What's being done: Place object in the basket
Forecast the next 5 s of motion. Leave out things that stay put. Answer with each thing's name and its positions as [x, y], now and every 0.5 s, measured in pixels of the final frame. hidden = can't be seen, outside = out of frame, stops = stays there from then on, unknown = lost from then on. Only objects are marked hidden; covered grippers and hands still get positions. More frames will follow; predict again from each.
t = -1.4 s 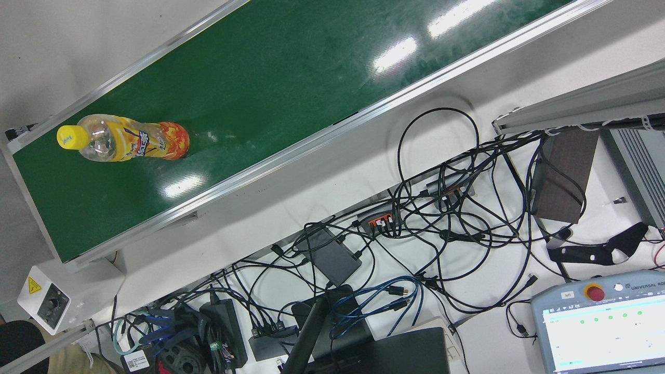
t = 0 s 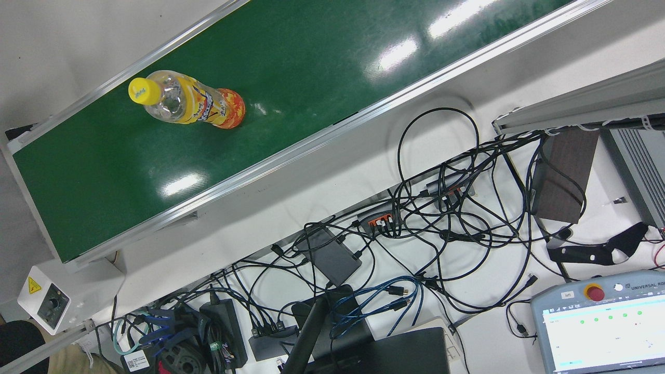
iced tea bottle with yellow cap: [189, 101] [214, 85] [240, 70] [268, 53] [298, 37] [328, 25] [359, 13] [390, 2] [420, 2] [450, 1] hidden

